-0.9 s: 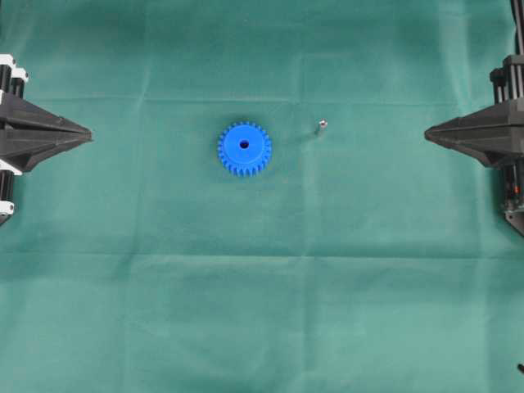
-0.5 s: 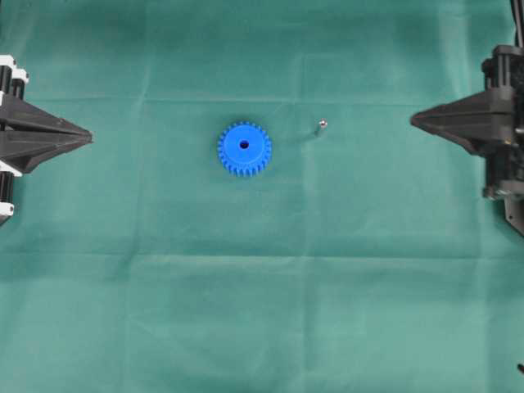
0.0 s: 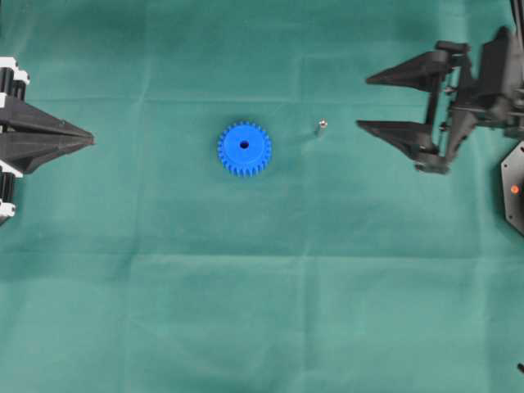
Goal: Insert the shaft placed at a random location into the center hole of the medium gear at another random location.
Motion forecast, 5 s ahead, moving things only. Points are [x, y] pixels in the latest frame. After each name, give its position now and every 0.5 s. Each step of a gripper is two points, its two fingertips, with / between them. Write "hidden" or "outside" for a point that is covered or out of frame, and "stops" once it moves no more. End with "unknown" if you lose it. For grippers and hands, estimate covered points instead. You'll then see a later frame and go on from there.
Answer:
small metal shaft: [321, 128] [321, 128] [321, 128] [321, 128] [322, 126] [326, 115] [333, 105] [324, 115] [315, 124] [294, 130] [246, 131]
right gripper: [365, 80]/[356, 123] [332, 95]/[322, 129] [326, 101]/[317, 132] [320, 110]/[314, 131] [318, 115]/[315, 125] [323, 104]/[321, 114] [331, 92]/[327, 103] [321, 102]/[318, 113] [311, 112]/[308, 124] [289, 118]/[286, 130] [241, 120]/[238, 131]

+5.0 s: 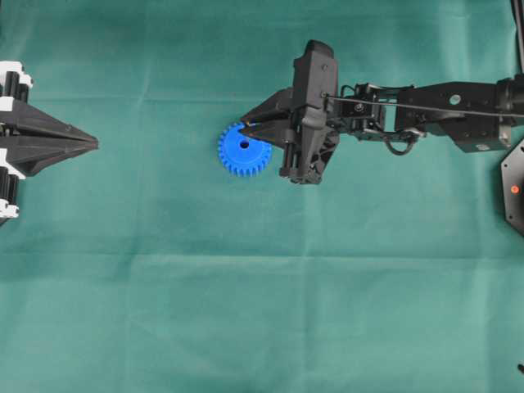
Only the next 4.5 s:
small metal shaft: [246, 131] [242, 132] [238, 135] [239, 136] [245, 133] [244, 138] [242, 143] stops
right gripper: [241, 120]/[238, 131] [236, 120]/[234, 132] [232, 124]/[230, 136] [233, 125]/[231, 136] [239, 123]/[236, 133] [237, 128]/[235, 138] [236, 133]/[234, 143] [237, 129]/[233, 150] [244, 117]/[238, 151] [251, 110]/[246, 143]

